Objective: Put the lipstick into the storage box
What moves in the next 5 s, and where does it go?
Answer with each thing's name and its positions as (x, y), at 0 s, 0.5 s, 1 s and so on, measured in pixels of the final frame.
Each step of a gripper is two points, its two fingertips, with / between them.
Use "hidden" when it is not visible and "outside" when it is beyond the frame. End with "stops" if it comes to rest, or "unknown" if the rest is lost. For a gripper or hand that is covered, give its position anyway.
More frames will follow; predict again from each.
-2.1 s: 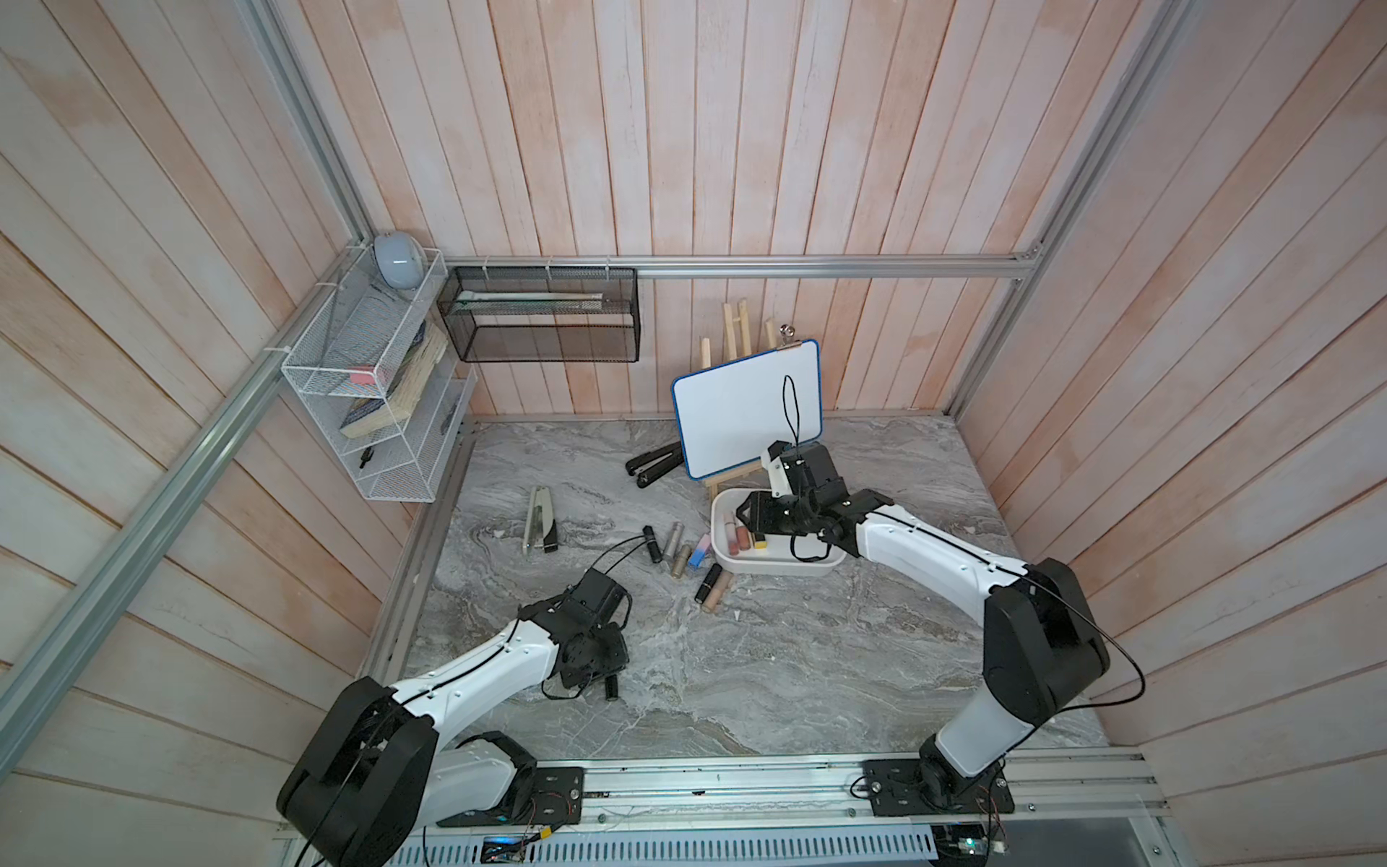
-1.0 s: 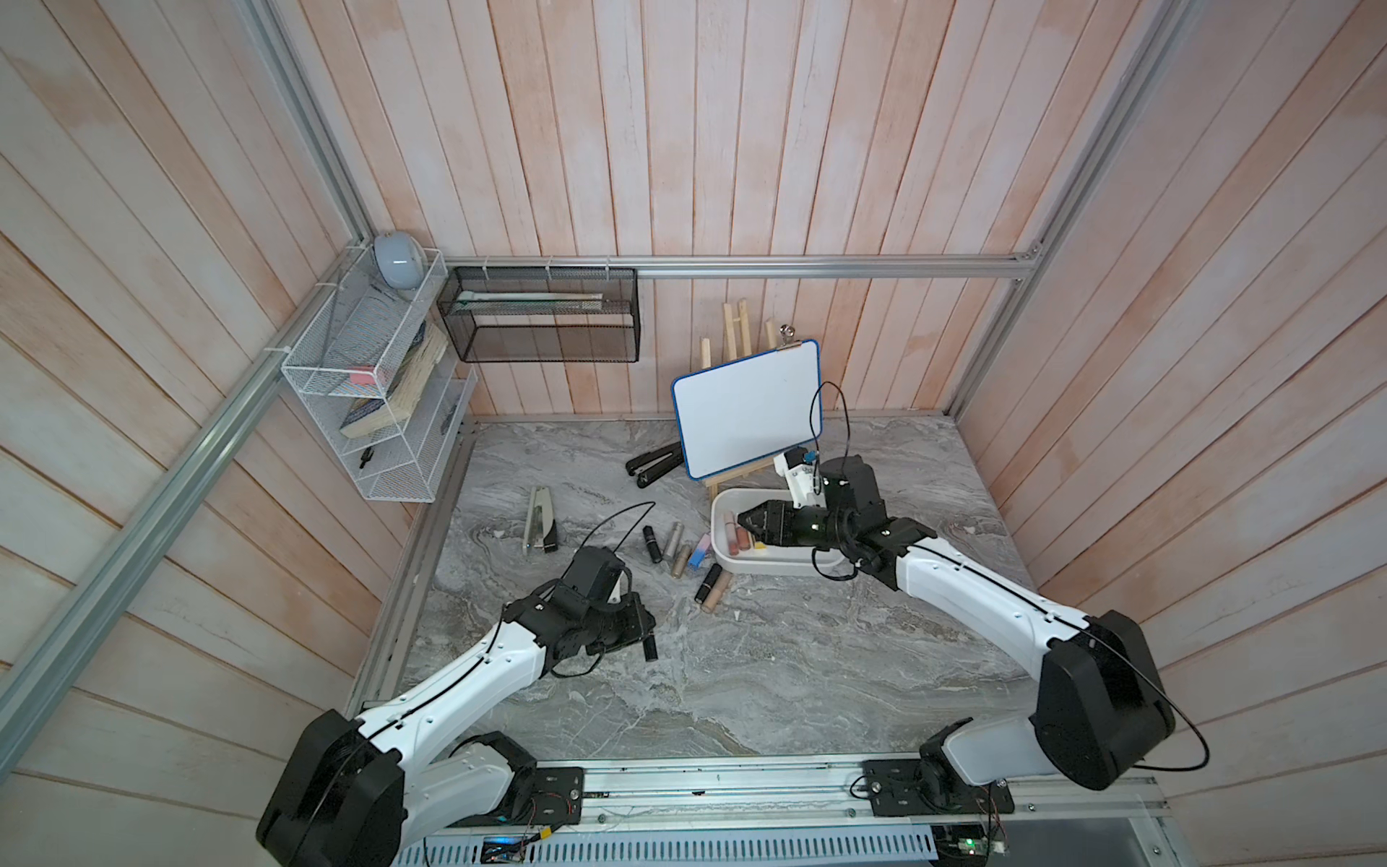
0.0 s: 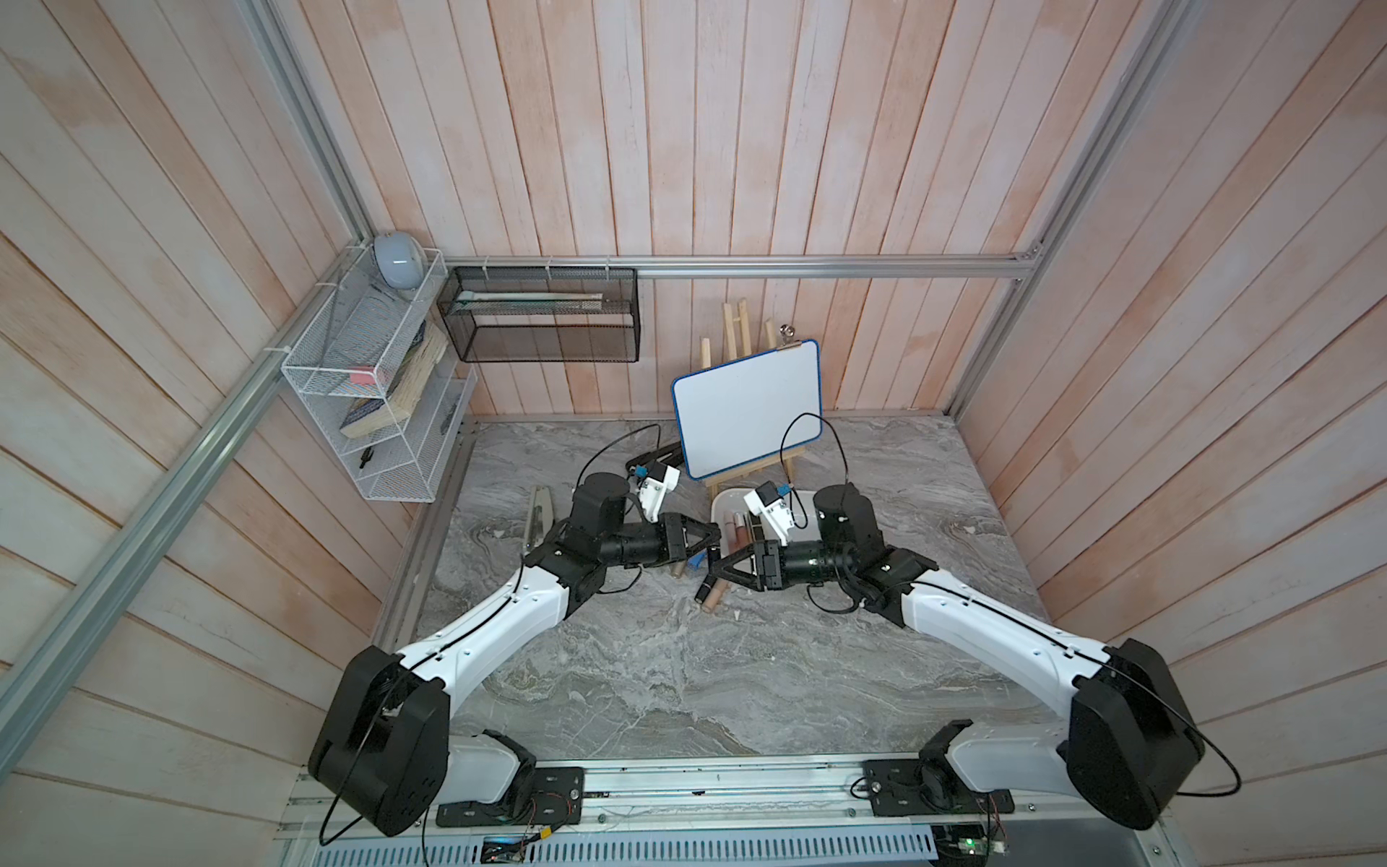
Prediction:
black lipstick: (713, 557) (713, 554) (722, 544) (760, 511) (780, 518) (776, 527) (776, 525) (776, 525) (772, 525) stops
robot's left gripper: (713, 537)/(719, 535) (712, 538)/(718, 536) (699, 540)/(726, 532) (646, 528)/(679, 522) (619, 560)/(655, 547) (614, 579)/(652, 565) (617, 586)/(654, 572) (617, 591)/(654, 577) (617, 593)/(655, 579) (620, 595)/(658, 581) (607, 589)/(650, 575)
robot's right gripper: (713, 569)/(724, 568) (705, 563)/(711, 562) (707, 557)/(713, 557) (757, 517)/(765, 519) (773, 532)/(783, 533) (772, 541)/(782, 541) (774, 538)/(784, 539) (773, 536)/(785, 537) (767, 532)/(781, 533) (764, 516)/(778, 518) (759, 518)/(774, 520)

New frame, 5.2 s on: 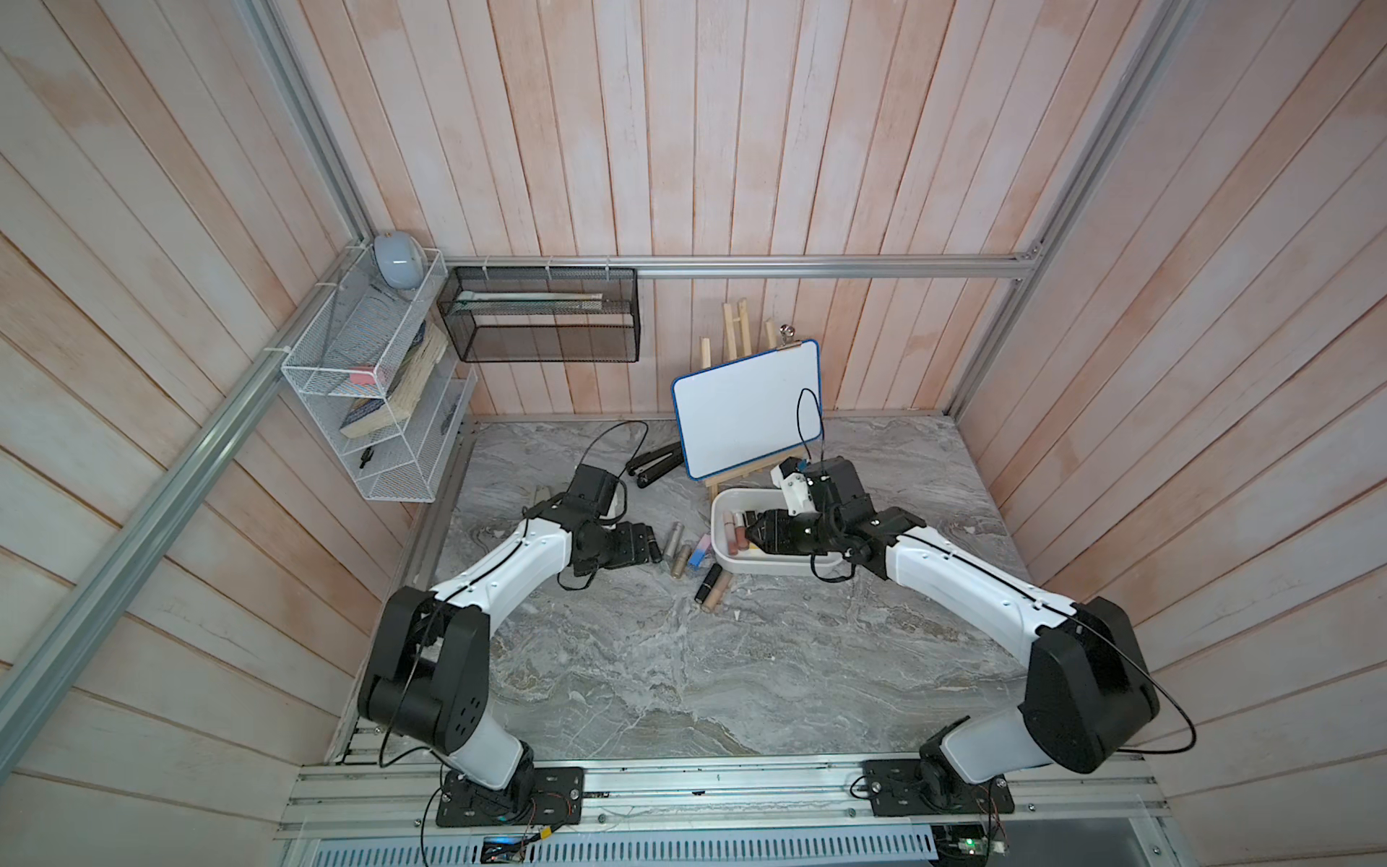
black lipstick: (652, 544) (652, 544) (652, 544) (652, 544) (649, 545) (636, 549) (632, 553) (631, 555) (645, 535) (664, 519) (670, 515)
robot's left gripper: (605, 562)/(648, 553) (611, 538)/(650, 535) (615, 537)/(652, 535) (622, 533)/(656, 532) (629, 538)/(655, 537) (631, 539)/(643, 539) (631, 541)/(641, 541) (631, 541)/(641, 540) (650, 516)/(657, 513) (665, 498)/(669, 495) (674, 497)/(677, 495)
robot's right gripper: (747, 533)/(763, 534) (748, 540)/(764, 541) (748, 539)/(764, 540) (749, 540)/(765, 541) (752, 543)/(768, 544) (752, 544)/(768, 545) (753, 543)/(769, 544) (749, 541)/(766, 543) (719, 537)/(733, 538) (678, 530)/(688, 530) (664, 528)/(673, 527)

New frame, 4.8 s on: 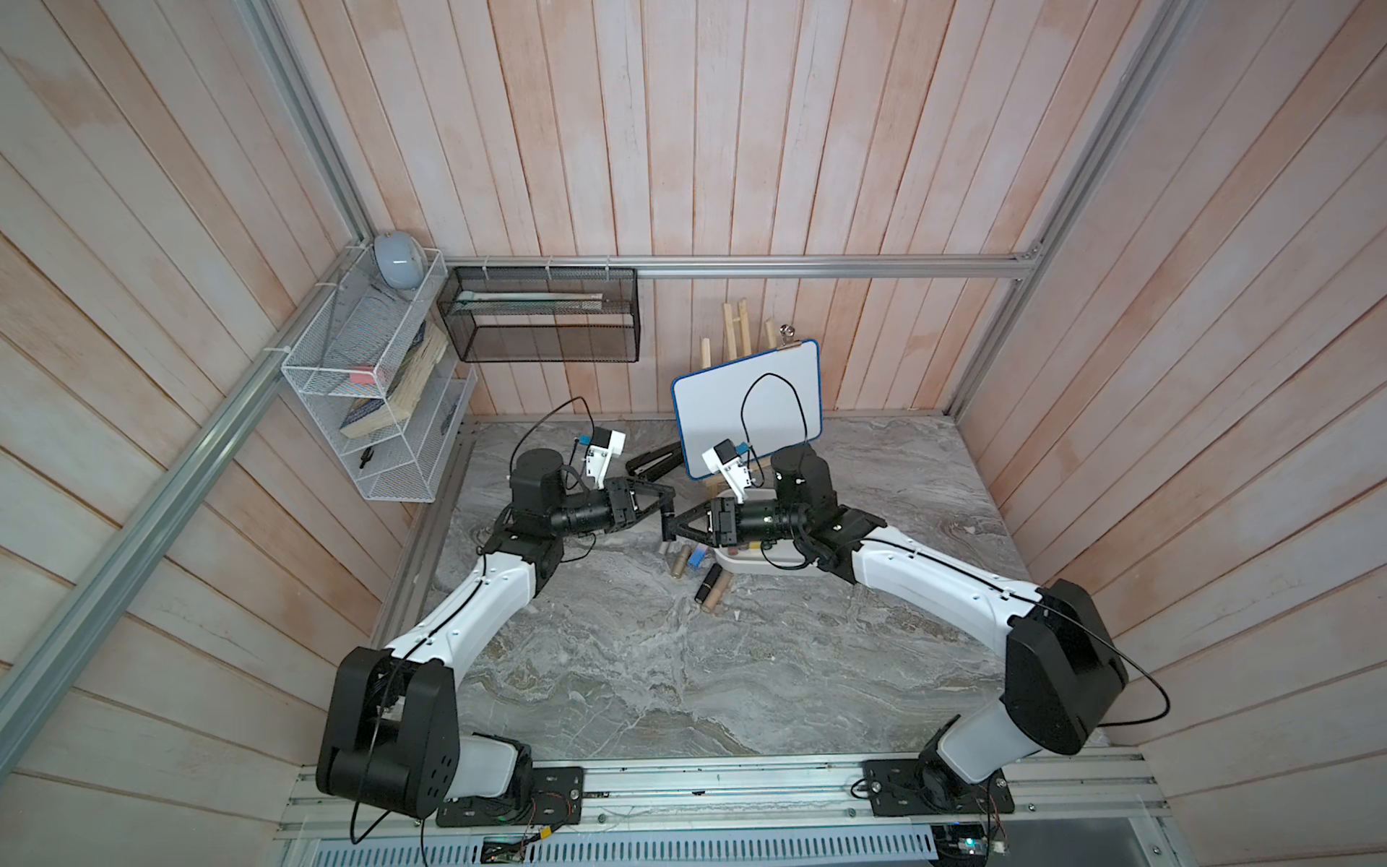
black lipstick: (668, 514) (672, 516) (672, 516) (703, 510) (780, 501) (784, 518) (780, 516) (778, 518) stops
robot's left gripper: (670, 496)/(674, 493) (675, 499)/(679, 496) (674, 501)/(682, 496) (664, 494)/(674, 489) (660, 515)/(676, 510) (654, 541)/(678, 539) (647, 558)/(672, 556) (646, 561)/(672, 559) (647, 569)/(673, 567) (646, 576)/(672, 573) (635, 561)/(664, 559)
robot's right gripper: (669, 526)/(678, 526) (665, 526)/(670, 526) (665, 524)/(669, 525) (696, 513)/(701, 514) (773, 505)/(781, 507) (777, 524)/(786, 525) (773, 523)/(782, 524) (774, 528)/(783, 528) (771, 527)/(782, 528) (766, 527)/(781, 528) (766, 501)/(783, 503)

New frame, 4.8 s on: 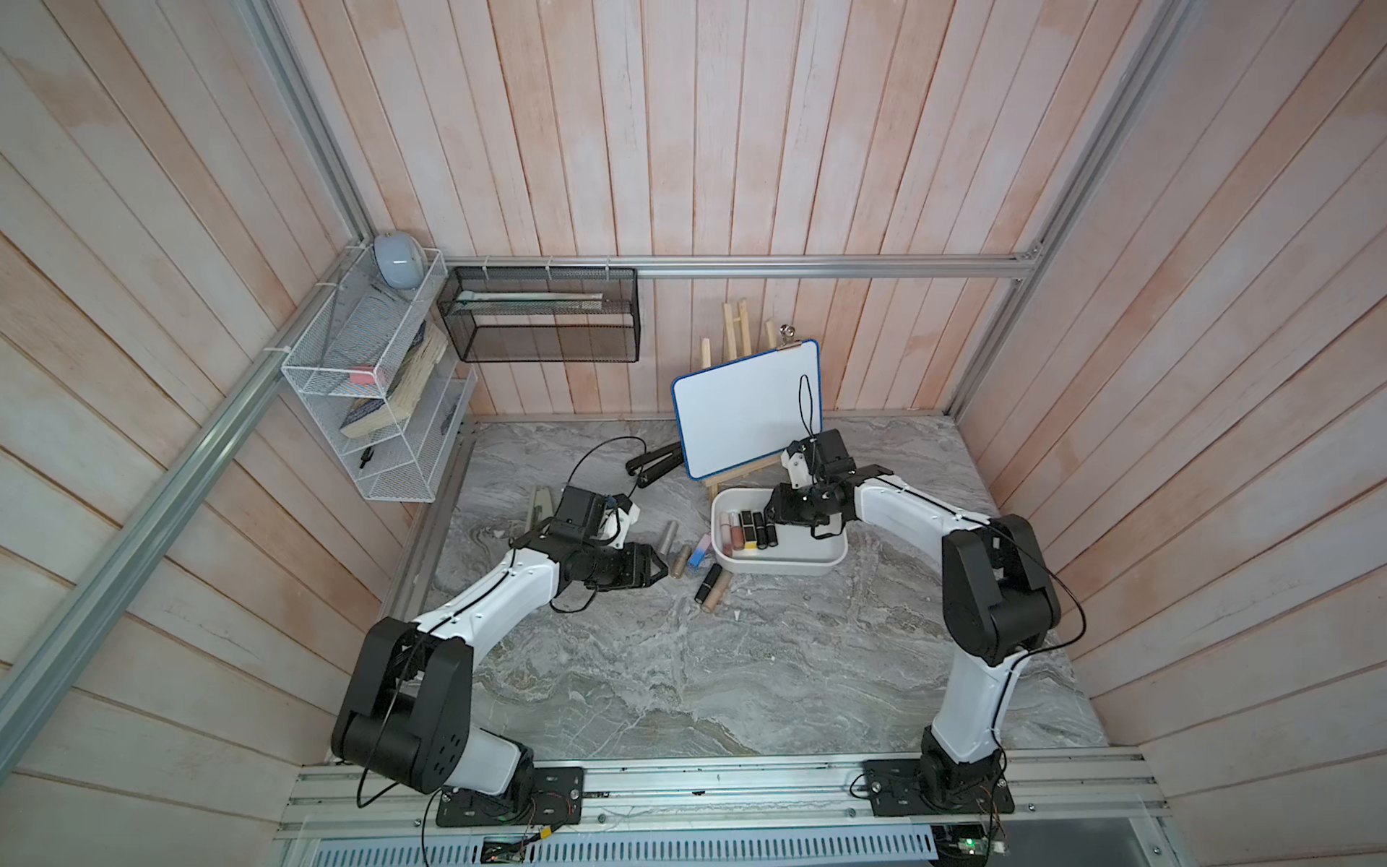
silver lipstick: (668, 538) (668, 538) (668, 538) (668, 538) (668, 538) (662, 539) (651, 542) (641, 534) (637, 510) (664, 498) (673, 494)
robot's left gripper: (639, 575)/(666, 572) (634, 542)/(665, 543) (639, 537)/(668, 541) (648, 533)/(676, 538) (650, 531)/(676, 535) (651, 531)/(670, 535) (652, 531)/(662, 533) (630, 537)/(641, 537) (638, 494)/(647, 492) (669, 486)/(672, 483) (679, 484)/(681, 482)
robot's right gripper: (765, 513)/(781, 514) (736, 516)/(753, 516) (734, 529)/(752, 528) (737, 532)/(755, 532) (737, 532)/(755, 532) (737, 532)/(755, 532) (737, 532)/(755, 532) (733, 523)/(749, 523) (720, 510)/(733, 513) (700, 504)/(708, 507) (683, 503)/(688, 504)

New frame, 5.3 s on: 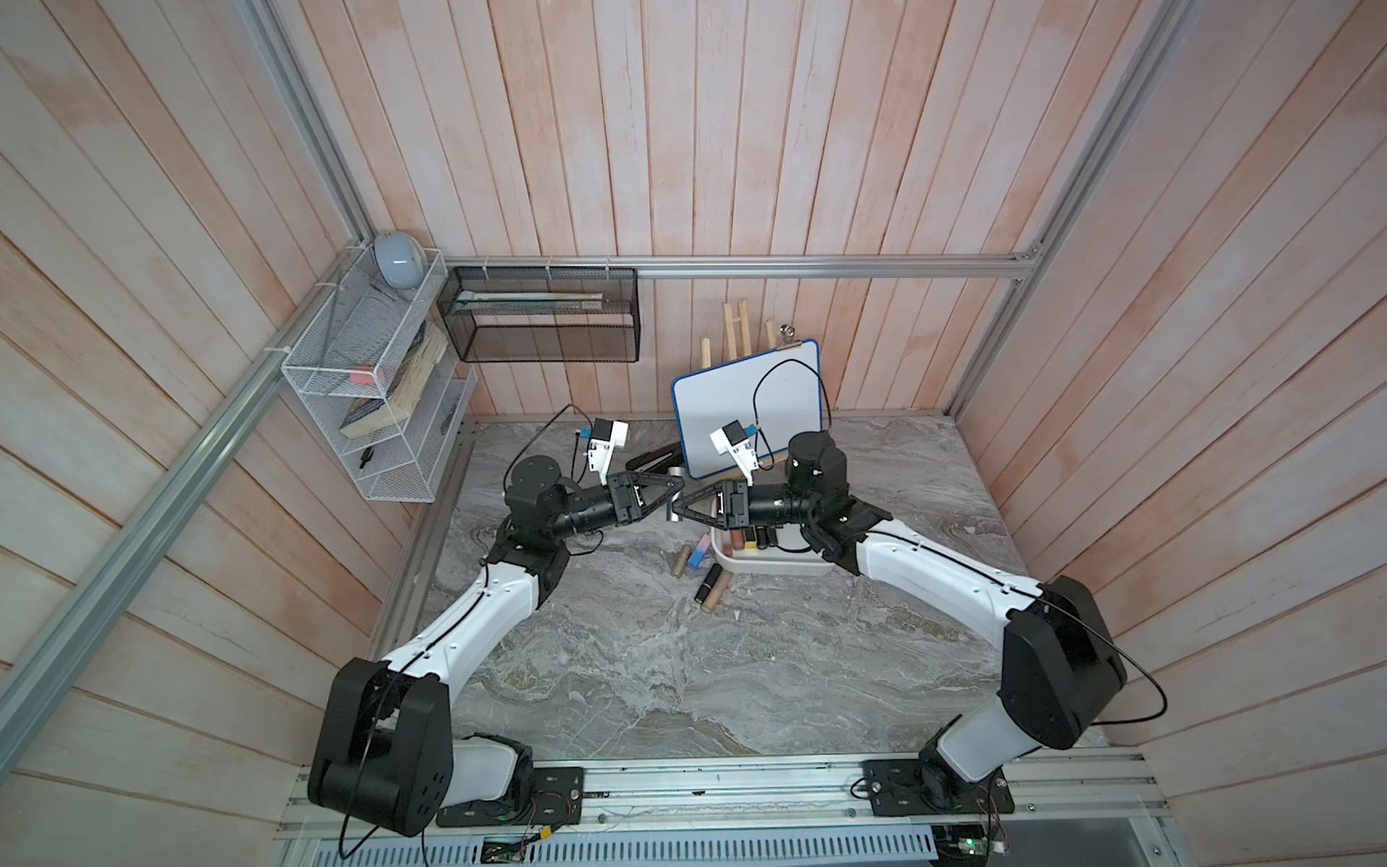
silver lipstick: (674, 494) (674, 494) (674, 494) (696, 497) (730, 508) (764, 520) (784, 526) stops
robot's left gripper: (680, 485)/(682, 483) (680, 485)/(682, 483) (679, 488)/(684, 484) (673, 489)/(682, 484) (668, 527)/(690, 524) (665, 558)/(692, 556) (662, 571)/(690, 567) (662, 576)/(690, 572) (662, 578)/(690, 573) (658, 583)/(688, 580) (651, 577)/(685, 581)
robot's right gripper: (673, 508)/(678, 508) (665, 508)/(668, 508) (665, 508)/(667, 508) (711, 492)/(717, 494) (767, 511)/(778, 512) (781, 535)/(793, 535) (785, 540)/(796, 540) (779, 534)/(790, 534) (773, 531)/(790, 531) (770, 519)/(788, 520) (769, 505)/(789, 505)

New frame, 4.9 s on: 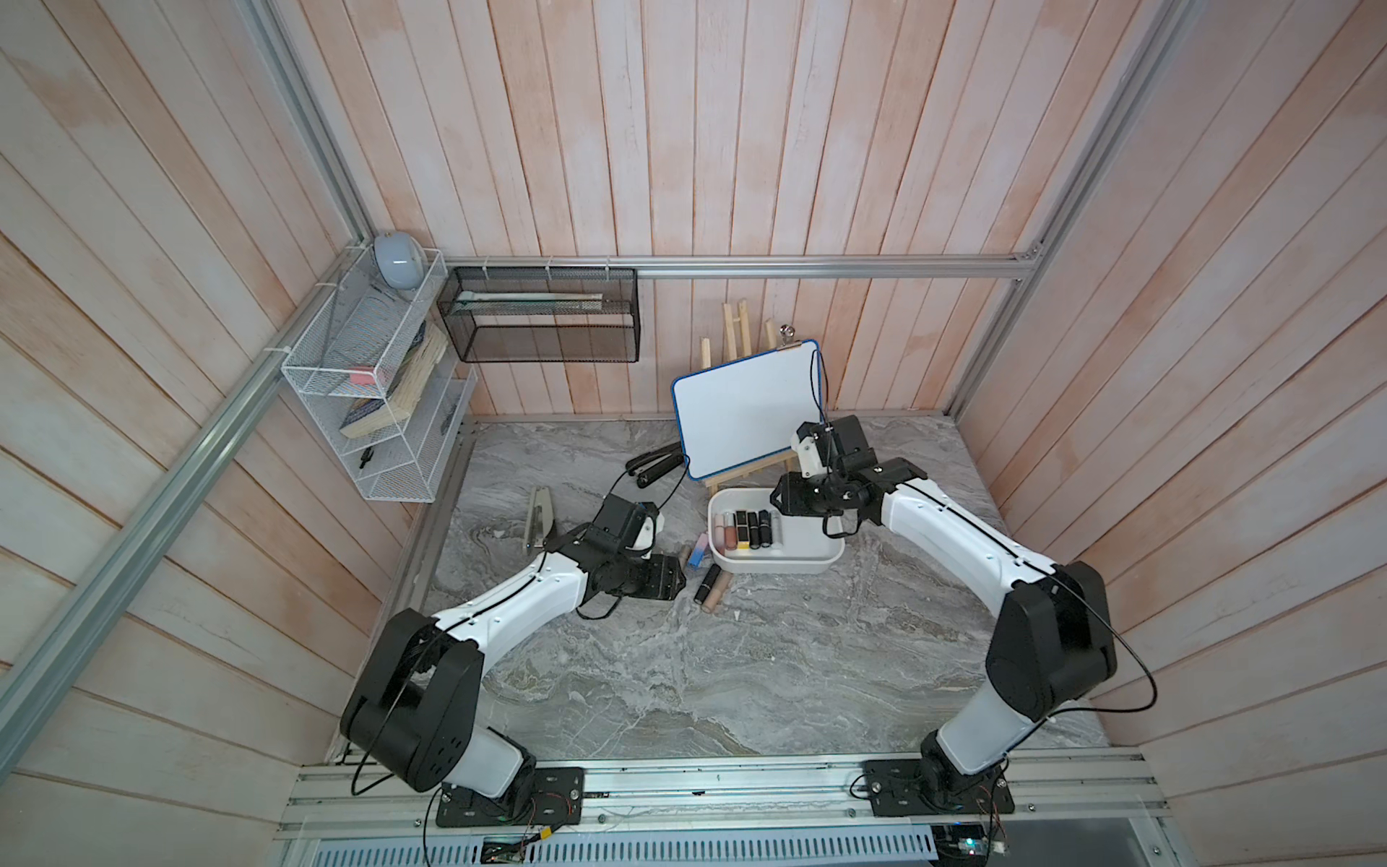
gold lipstick: (680, 559) hidden hidden (680, 559) (679, 558) (668, 532) (692, 505) (702, 508) (702, 509) (703, 508) (720, 499)
robot's left gripper: (650, 582)/(684, 584) (648, 566)/(680, 572) (655, 567)/(684, 573) (658, 561)/(682, 567) (664, 560)/(673, 563) (661, 542)/(670, 543) (696, 508)/(700, 509) stops
robot's right gripper: (772, 499)/(791, 500) (770, 518)/(789, 520) (771, 523)/(790, 525) (770, 526)/(790, 527) (770, 525)/(789, 526) (764, 512)/(781, 514) (740, 488)/(747, 489) (721, 487)/(724, 486) (699, 489)/(702, 486) (692, 496)/(694, 494) (692, 496)/(694, 495)

